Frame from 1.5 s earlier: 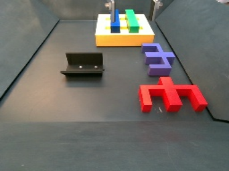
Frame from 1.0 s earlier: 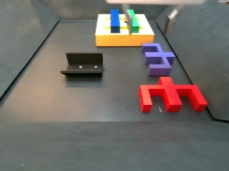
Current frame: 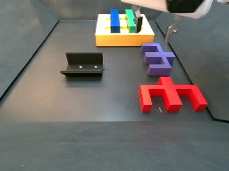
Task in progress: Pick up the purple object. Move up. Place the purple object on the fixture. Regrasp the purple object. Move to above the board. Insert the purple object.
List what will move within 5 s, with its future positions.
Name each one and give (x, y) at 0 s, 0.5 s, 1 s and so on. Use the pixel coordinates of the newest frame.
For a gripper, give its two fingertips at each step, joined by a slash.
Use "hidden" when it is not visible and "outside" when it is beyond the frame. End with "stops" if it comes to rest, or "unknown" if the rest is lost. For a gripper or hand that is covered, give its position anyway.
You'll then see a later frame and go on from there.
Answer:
gripper: (138, 31)/(165, 41) (144, 33)/(163, 44) (149, 33)/(162, 45) (162, 40)/(170, 52) (165, 43)/(172, 56) (168, 49)/(175, 61) (166, 51)/(173, 64) (166, 53)/(171, 61) (167, 54)/(170, 60) (169, 53)/(172, 58) (166, 53)/(169, 58)

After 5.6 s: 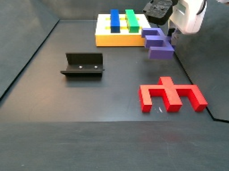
purple three-pronged block: (160, 43) (155, 44) (148, 43) (140, 42) (131, 41) (124, 40) (118, 36) (113, 32) (107, 31) (100, 31) (93, 37)
gripper: (169, 39)/(172, 44) (165, 39)/(169, 45) (154, 37)/(160, 42) (142, 36)/(149, 41) (131, 35)/(140, 39) (126, 31)/(136, 36) (120, 25)/(131, 29) (110, 18)/(122, 21) (102, 13)/(114, 14) (94, 16)/(106, 17) (87, 20)/(100, 21)

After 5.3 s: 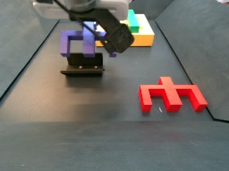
purple three-pronged block: (89, 40) (85, 49) (84, 56) (84, 57) stops
gripper: (82, 25)/(95, 26) (77, 35)/(89, 36) (78, 42)/(90, 43) (69, 41)/(96, 43) (74, 40)/(100, 41) (75, 40)/(101, 40) (70, 39)/(97, 38) (66, 38)/(93, 36) (68, 33)/(95, 32) (70, 37)/(97, 36) (70, 44)/(96, 43)

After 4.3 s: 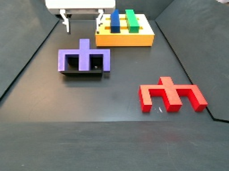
purple three-pronged block: (84, 57) (84, 57) (84, 57) (84, 57) (84, 57) (84, 57) (84, 57) (83, 53) (78, 30) hidden hidden
gripper: (69, 33)/(96, 33) (71, 43)/(97, 42) (71, 48)/(96, 47) (71, 49)/(96, 49) (71, 49)/(97, 49) (78, 49)/(89, 49) (79, 49)/(90, 49) (79, 48)/(91, 48) (72, 21)/(85, 21) outside outside

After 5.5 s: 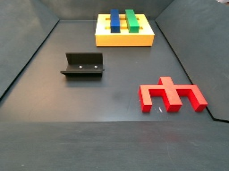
purple three-pronged block: hidden hidden hidden hidden (121, 0) (122, 2) (122, 2) (123, 4) (122, 7) stops
gripper: outside outside outside outside outside outside outside outside outside (117, 0)/(125, 0) (117, 1)/(126, 1)

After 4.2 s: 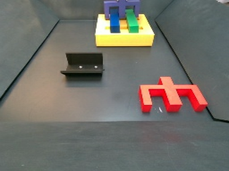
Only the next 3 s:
purple three-pronged block: (122, 8) (122, 8) (123, 9) (123, 9) (122, 10) (123, 11) (123, 15)
gripper: outside (117, 1)/(126, 1) (117, 1)/(126, 1) (118, 1)/(126, 1) (117, 1)/(125, 1) (119, 3)/(127, 3) (118, 8)/(126, 8)

